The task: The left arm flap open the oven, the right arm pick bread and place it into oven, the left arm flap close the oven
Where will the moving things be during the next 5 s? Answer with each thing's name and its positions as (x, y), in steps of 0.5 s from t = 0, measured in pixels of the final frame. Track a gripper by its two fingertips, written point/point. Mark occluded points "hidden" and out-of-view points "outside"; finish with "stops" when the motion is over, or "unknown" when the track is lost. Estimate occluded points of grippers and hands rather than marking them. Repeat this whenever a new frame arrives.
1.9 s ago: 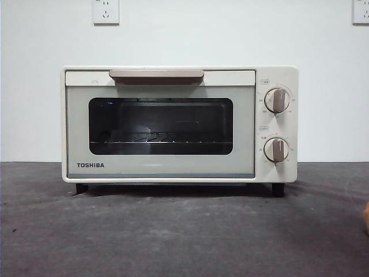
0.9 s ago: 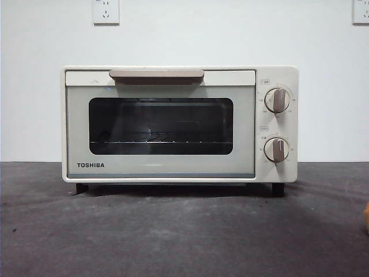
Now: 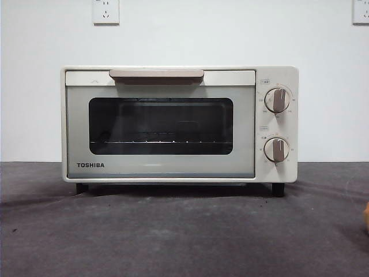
golden bread roll: (367, 218) (367, 218) (367, 218) (367, 218) (367, 218) (367, 218) (365, 214) (368, 107) hidden hidden hidden
left gripper: outside outside outside outside outside outside outside (78, 6)/(82, 4) (134, 49)/(138, 45) (153, 67)/(158, 64) (148, 76)/(153, 73)
right gripper: outside outside outside outside outside (362, 198)/(368, 197) (368, 211)/(368, 216) outside outside outside outside

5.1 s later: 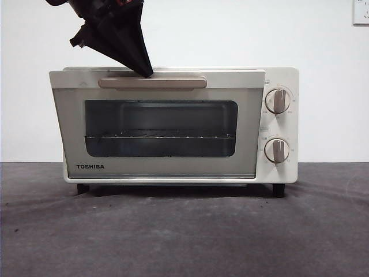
golden bread roll: hidden hidden hidden hidden (344, 17) (252, 52) (199, 94) (189, 113) (186, 127) (184, 132) (184, 133)
oven door with glass window: (159, 123) (154, 135) (152, 148) (151, 187) (151, 195) stops
left gripper: (147, 77)/(152, 74) (141, 117)/(147, 113) (133, 155)/(139, 151) (118, 177)/(125, 173) outside outside outside outside outside outside outside
right gripper: outside outside outside outside outside (235, 39)/(269, 51) (190, 83)/(214, 96) (184, 105)/(204, 117) (174, 107)/(206, 128) (158, 99)/(200, 130) (166, 54)/(214, 92)

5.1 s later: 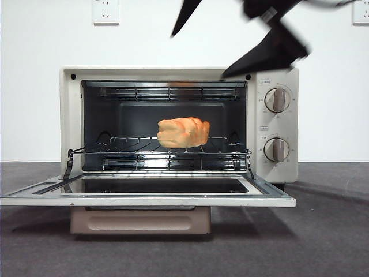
golden bread roll: (183, 133) (183, 133) (183, 133) (183, 133) (183, 133) (183, 133) (184, 132) (184, 126) (184, 123) (185, 124) (185, 128)
oven door with glass window: (151, 195) (151, 195) (151, 195) (151, 195) (151, 195) (151, 194) (151, 191) (151, 165) (154, 140) (158, 125) (160, 124)
left gripper: outside (32, 54)/(40, 50) (23, 123)/(28, 120) (0, 184)/(3, 180) outside (2, 226)/(8, 220) (6, 222)/(12, 216) (30, 195)/(35, 190) (52, 160)/(55, 155) (70, 119)/(72, 116) (78, 86)/(79, 82)
right gripper: (172, 36)/(221, 77) (271, 0)/(314, 10) outside outside outside outside outside outside outside outside outside

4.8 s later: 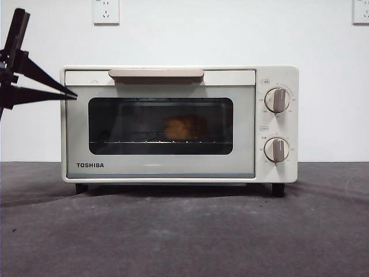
left gripper: (77, 99)/(77, 95) (81, 64)/(82, 61) outside outside outside outside outside outside outside outside outside

